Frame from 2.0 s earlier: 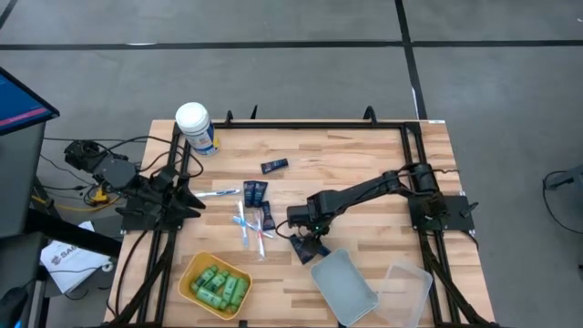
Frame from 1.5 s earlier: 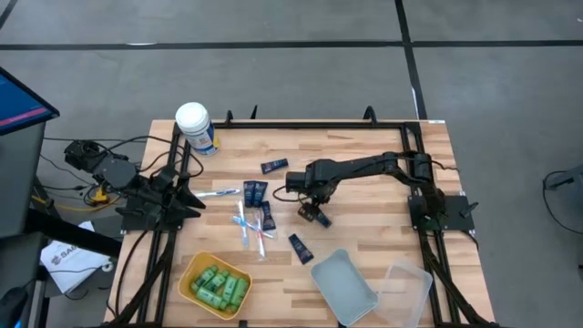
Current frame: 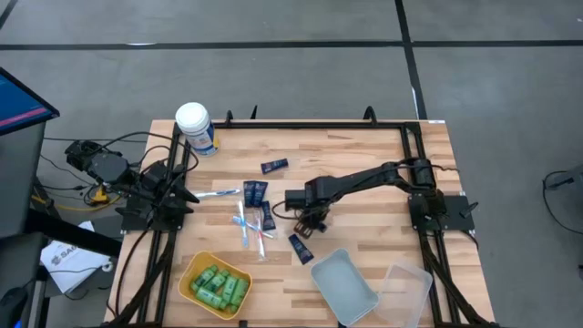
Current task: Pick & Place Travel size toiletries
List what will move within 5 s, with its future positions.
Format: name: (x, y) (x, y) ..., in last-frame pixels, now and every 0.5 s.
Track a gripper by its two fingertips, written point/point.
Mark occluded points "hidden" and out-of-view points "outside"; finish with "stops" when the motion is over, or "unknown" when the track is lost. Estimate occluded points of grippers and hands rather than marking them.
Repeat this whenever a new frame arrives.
dark blue toiletry tube: (316, 223) hidden hidden hidden hidden (389, 298) stops
dark blue toiletry tube: (302, 249) (302, 249) (302, 249) (302, 249) (302, 249) (302, 249) (302, 249) (302, 249) (302, 249) (293, 237) (288, 231)
robot's left gripper: (200, 202)/(195, 211) (199, 190)/(195, 198) (201, 176)/(199, 185) (201, 170)/(200, 178) (200, 169)/(199, 177) (194, 177)/(190, 184) stops
robot's right gripper: (311, 222)/(314, 218) (331, 223)/(333, 220) (383, 273)/(387, 271) (398, 300)/(402, 298) (395, 305)/(410, 300) (328, 253)/(344, 245) (281, 236)/(294, 224) (285, 246)/(297, 233) (288, 244)/(296, 236) (284, 234)/(290, 228) (320, 210)/(322, 208)

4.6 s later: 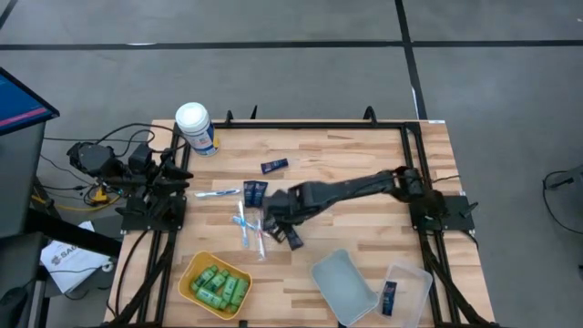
dark blue toiletry tube: (291, 234) (288, 230) (288, 230) (288, 230) (291, 230) (297, 225) (333, 233) hidden hidden hidden hidden
robot's right gripper: (284, 226)/(290, 219) (319, 213)/(321, 211) (279, 219)/(292, 209) (274, 223)/(286, 213) (281, 222)/(286, 218) (283, 219)/(288, 215) (324, 210)/(330, 205) (362, 259)/(370, 256) (399, 283)/(407, 282) (404, 272)/(414, 272) (395, 272)/(409, 270)

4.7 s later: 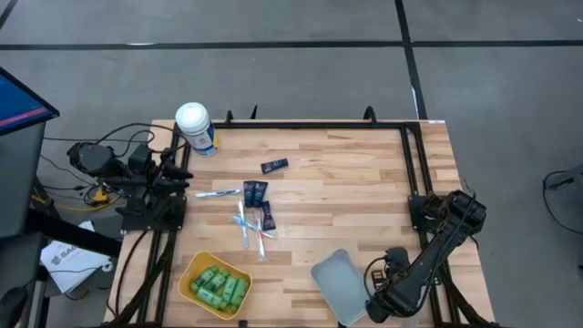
dark blue toiletry tube: (250, 193) (250, 193) (250, 193) (250, 193) (250, 193) (249, 194) (245, 194) (249, 185) (252, 176) (250, 184) (249, 187)
robot's left gripper: (194, 176)/(190, 184) (211, 173)/(211, 185) (231, 174)/(239, 183) (243, 174)/(253, 181) (244, 184)/(253, 191) (243, 191)/(252, 197) (245, 191)/(251, 194) (254, 183)/(256, 184) (260, 169)/(260, 170) (255, 183)/(255, 185) (255, 181)/(255, 183)
robot's right gripper: (405, 273)/(415, 272) (382, 271)/(399, 268) (364, 260)/(380, 256) (362, 259)/(378, 255) (362, 259)/(378, 255) (362, 258)/(378, 253) (362, 257)/(378, 253) (353, 251)/(369, 247) (305, 211)/(319, 202) (253, 177)/(264, 163) (252, 181)/(261, 166)

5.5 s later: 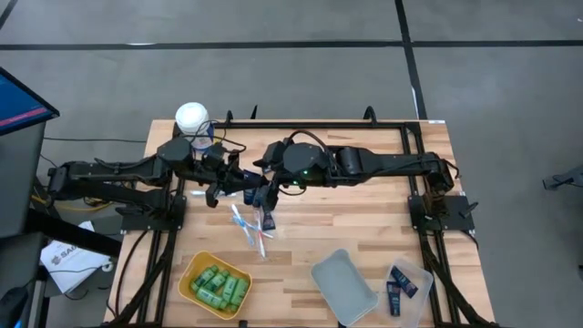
dark blue toiletry tube: (251, 187) (250, 186) (254, 183) (260, 177) (296, 189) hidden hidden hidden hidden hidden hidden
robot's left gripper: (257, 182)/(256, 185) (257, 181)/(256, 183) (257, 180)/(255, 183) (258, 178)/(255, 187) (259, 183)/(255, 195) (259, 181)/(256, 192) (259, 179)/(257, 189) (266, 178)/(266, 189) (276, 165)/(281, 178) (275, 159)/(282, 170) (277, 157)/(283, 169)
robot's right gripper: (247, 177)/(254, 163) (248, 176)/(251, 170) (249, 174)/(249, 173) (255, 164)/(255, 164) (319, 213)/(319, 213) (374, 284)/(374, 284) (402, 285)/(402, 285) (405, 284)/(410, 283) (398, 287)/(416, 283) (396, 290)/(414, 286) (392, 298)/(409, 292)

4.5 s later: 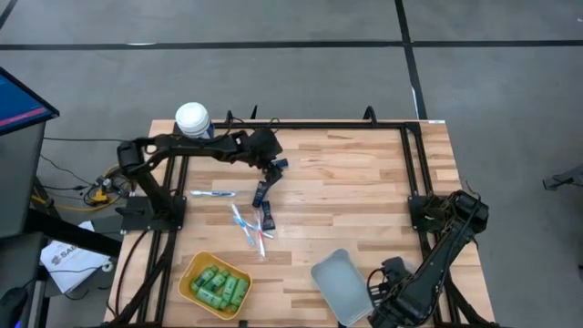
dark blue toiletry tube: (274, 166) (274, 166) (275, 167) (276, 173) (280, 175) (280, 187) (278, 196) (278, 194) (278, 193) (284, 194) hidden
robot's left gripper: (275, 159)/(282, 170) (277, 157)/(283, 169) (278, 164)/(284, 174) (279, 171)/(282, 176) (290, 170)/(292, 174) (287, 184)/(286, 189) (283, 196)/(281, 202) (284, 195)/(282, 200) (284, 195)/(282, 201) (284, 194)/(281, 203) (275, 201)/(268, 220)
robot's right gripper: (396, 290)/(414, 286) (392, 298)/(409, 292) (390, 302)/(407, 296) (382, 303)/(399, 297) (347, 261)/(363, 255) (302, 202)/(316, 191) (276, 195)/(285, 179) (269, 197)/(278, 182) (272, 192)/(276, 185) (274, 191)/(278, 184) (306, 209)/(311, 203)

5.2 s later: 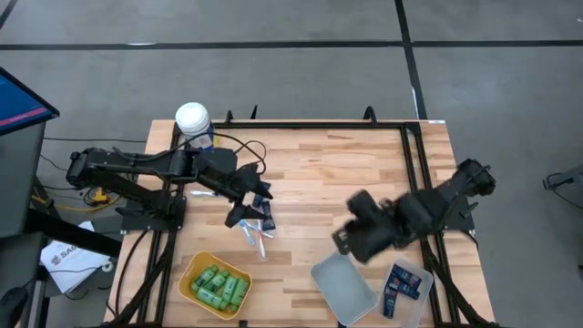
dark blue toiletry tube: (261, 193) (261, 193) (261, 193) (261, 193) (261, 193) (261, 193) (261, 192) (261, 191) (263, 190) (262, 184) (258, 176)
robot's left gripper: (272, 199)/(267, 218) (273, 197)/(268, 216) (273, 197)/(268, 216) (273, 197)/(268, 216) (265, 177)/(272, 193) (250, 188)/(260, 197) (251, 191)/(261, 200) (251, 192)/(259, 200) (252, 194)/(257, 199) (259, 185)/(262, 190) (257, 183)/(256, 189)
robot's right gripper: (343, 228)/(350, 224) (388, 288)/(395, 284) (393, 301)/(400, 296) (395, 307)/(406, 299) (386, 308)/(402, 298) (385, 307)/(401, 297) (384, 308)/(401, 298) (384, 309)/(400, 299) (379, 307)/(396, 297) (333, 271)/(349, 259) (283, 197)/(299, 190)

